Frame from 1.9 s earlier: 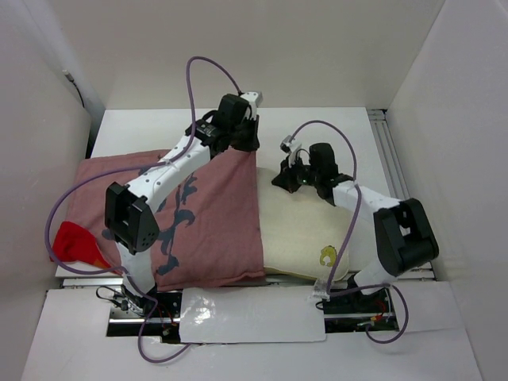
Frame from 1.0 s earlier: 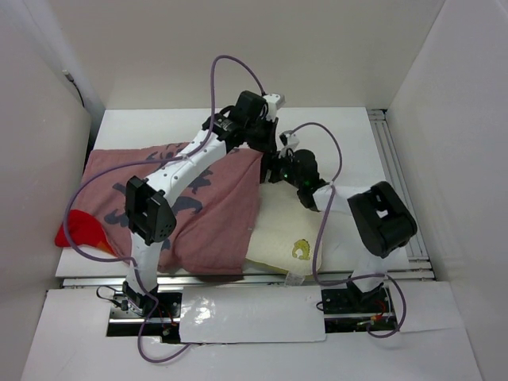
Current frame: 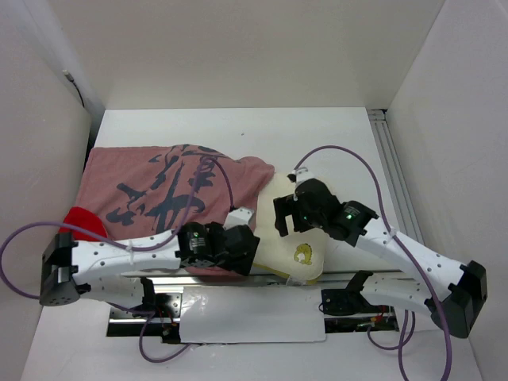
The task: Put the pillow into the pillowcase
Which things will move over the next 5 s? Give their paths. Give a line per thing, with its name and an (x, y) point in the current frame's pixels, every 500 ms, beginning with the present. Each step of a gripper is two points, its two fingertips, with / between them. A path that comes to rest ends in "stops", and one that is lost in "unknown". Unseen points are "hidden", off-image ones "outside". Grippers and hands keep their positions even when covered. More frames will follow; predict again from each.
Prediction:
cream pillow: (249, 213) (249, 213) (249, 211) (238, 205) (232, 204) (228, 205) (227, 205) (223, 202) (217, 195) (212, 184) (209, 180)
pink patterned pillowcase: (171, 207) (171, 207) (171, 207) (168, 203) (166, 204) (164, 203) (164, 202) (163, 200) (171, 191) (170, 184) (170, 180)
robot's left gripper: (223, 255)/(249, 265) (231, 267)/(243, 268) (234, 263)/(234, 263) (256, 258)/(256, 258) (269, 253)/(269, 253) (244, 190)/(266, 192) (246, 192)/(255, 193) (252, 182)/(252, 182) (277, 167)/(277, 167) (274, 180)/(274, 181) (227, 213)/(256, 219)
robot's right gripper: (276, 225)/(301, 216) (271, 259)/(296, 247) (278, 254)/(278, 254) (256, 224)/(256, 224) (255, 232)/(255, 231) (279, 205)/(304, 206) (296, 202)/(317, 210) (280, 212)/(280, 212) (262, 202)/(263, 202) (254, 195)/(255, 194) (259, 188)/(280, 189)

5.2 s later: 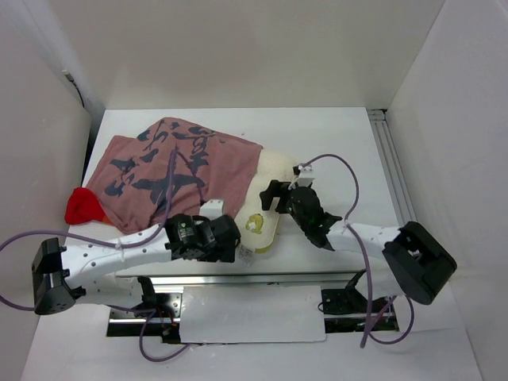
cream pillow: (209, 180) (209, 180) (209, 180) (208, 178) (207, 175) (202, 175) (202, 178) (201, 181) (201, 180) (192, 179) (210, 187)
pink patterned pillowcase: (171, 179) (171, 179) (171, 179) (169, 178) (167, 178) (166, 177) (165, 182) (165, 185) (164, 184) (161, 183) (196, 179)
robot's left gripper: (200, 252)/(229, 254) (203, 247)/(231, 242) (219, 245)/(219, 245) (221, 240)/(221, 240) (245, 219)/(245, 219) (241, 228)/(253, 234) (232, 201)/(260, 206) (231, 162)/(253, 165) (233, 159)/(233, 159) (248, 134)/(248, 134) (281, 146)/(281, 146)
robot's right gripper: (261, 193)/(284, 193) (255, 231)/(276, 217) (253, 245)/(272, 228) (255, 228)/(255, 228) (236, 195)/(237, 195) (231, 219)/(246, 208) (279, 211)/(304, 212) (293, 175)/(316, 182) (270, 166)/(289, 172) (253, 172)/(253, 172) (242, 162)/(243, 162)

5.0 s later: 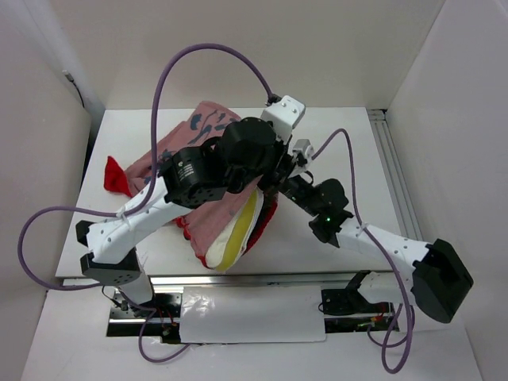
cream pillow: (210, 187) (207, 162) (209, 164) (210, 167) (210, 167) (205, 163) (205, 163) (205, 161) (204, 157) (202, 160) hidden
pink patterned pillowcase: (196, 179) (193, 158) (194, 160) (195, 163) (195, 163) (192, 158) (191, 157) (191, 157) (191, 157) (190, 161) (196, 165)
robot's left gripper: (281, 146)/(281, 146) (267, 171)/(267, 171) (266, 181)/(266, 181) (237, 207)/(263, 215) (180, 252)/(206, 246) (184, 247)/(209, 240) (202, 233)/(202, 233) (209, 231)/(209, 231) (230, 236)/(230, 236) (247, 240)/(247, 240) (244, 250)/(254, 254)
robot's right gripper: (242, 162)/(243, 161) (253, 153)/(261, 156) (265, 181)/(287, 182) (280, 212)/(302, 209) (249, 218)/(268, 211) (251, 190)/(270, 186) (241, 241)/(257, 224) (220, 231)/(236, 216) (216, 196)/(217, 195) (215, 197)/(217, 196) (246, 215)/(266, 208)

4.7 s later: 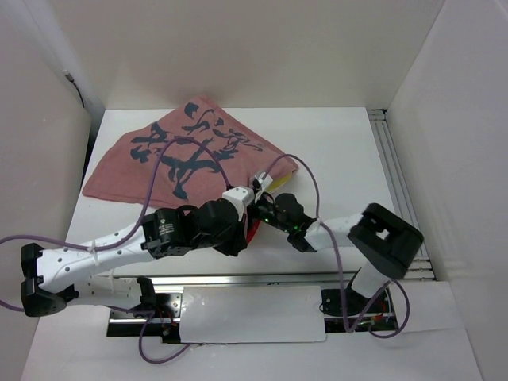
pink patterned pillowcase: (191, 162) (199, 168) (202, 172) stops
robot's left gripper: (246, 245)/(247, 245) (242, 251)/(265, 262) (264, 192)/(291, 201) (268, 169)/(287, 179) (277, 167)/(281, 169) (280, 164)/(287, 167) (276, 181)/(276, 181) (276, 174)/(276, 174) (276, 171)/(276, 171) (272, 167)/(280, 172) (265, 176)/(280, 185)
robot's right gripper: (223, 211)/(235, 199) (270, 217)/(292, 217) (313, 196)/(333, 208) (318, 184)/(332, 196) (304, 182)/(319, 192) (294, 178)/(308, 187) (314, 171)/(327, 181) (301, 182)/(315, 190) (284, 176)/(297, 183) (280, 166)/(292, 172) (280, 168)/(283, 169)

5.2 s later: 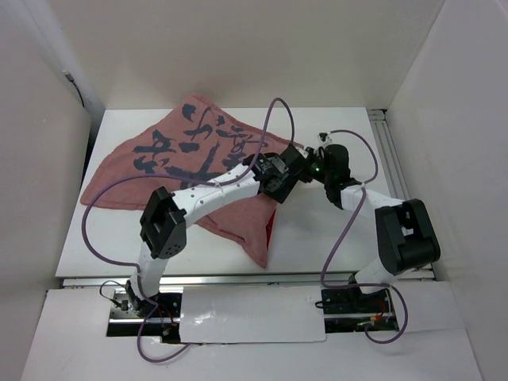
pink patterned pillowcase: (202, 172) (202, 172) (202, 172) (202, 172) (202, 172) (201, 171) (201, 171) (197, 170) (198, 173) (181, 163) (179, 171)
robot's left gripper: (264, 186)/(279, 196) (269, 169)/(286, 178) (265, 168)/(287, 178) (276, 173)/(301, 185) (282, 166)/(282, 166) (272, 159)/(272, 159) (275, 155)/(275, 155) (277, 155)/(277, 155) (284, 159)/(284, 159) (279, 169)/(279, 169) (271, 165)/(271, 165)
robot's right gripper: (281, 167)/(281, 167) (289, 154)/(289, 154) (293, 156)/(293, 156) (294, 156)/(294, 156) (295, 155)/(295, 156) (307, 148)/(318, 163) (292, 172)/(306, 186) (269, 177)/(270, 178) (254, 166)/(254, 166) (234, 158)/(238, 157) (267, 163)/(284, 164)

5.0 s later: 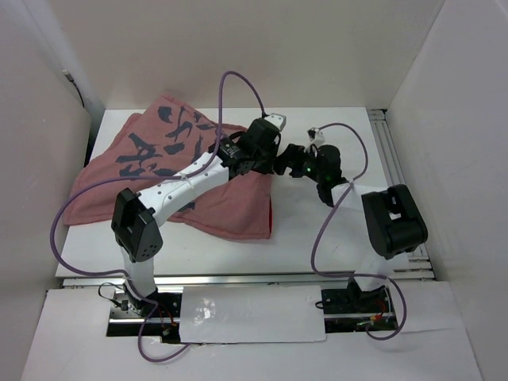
pink patterned pillowcase: (179, 172) (180, 173) (181, 181) (168, 193) (168, 198) (170, 198) (170, 198) (170, 198) (169, 198) (166, 203) (169, 211)
robot's left gripper: (271, 166)/(271, 166) (276, 167)/(276, 167) (285, 183)/(285, 183) (282, 201)/(282, 201) (258, 189)/(273, 195) (251, 140)/(277, 145) (257, 149)/(278, 155) (270, 158)/(270, 158) (266, 172)/(281, 177) (249, 209)/(249, 209) (249, 207)/(273, 217)
robot's right gripper: (268, 162)/(285, 163) (264, 166)/(273, 167) (258, 176)/(258, 176) (249, 172)/(252, 172) (275, 164)/(286, 165) (293, 161)/(304, 166) (276, 171)/(287, 173) (279, 170)/(289, 170) (285, 182)/(297, 182) (286, 182)/(297, 181) (295, 182)/(307, 183)

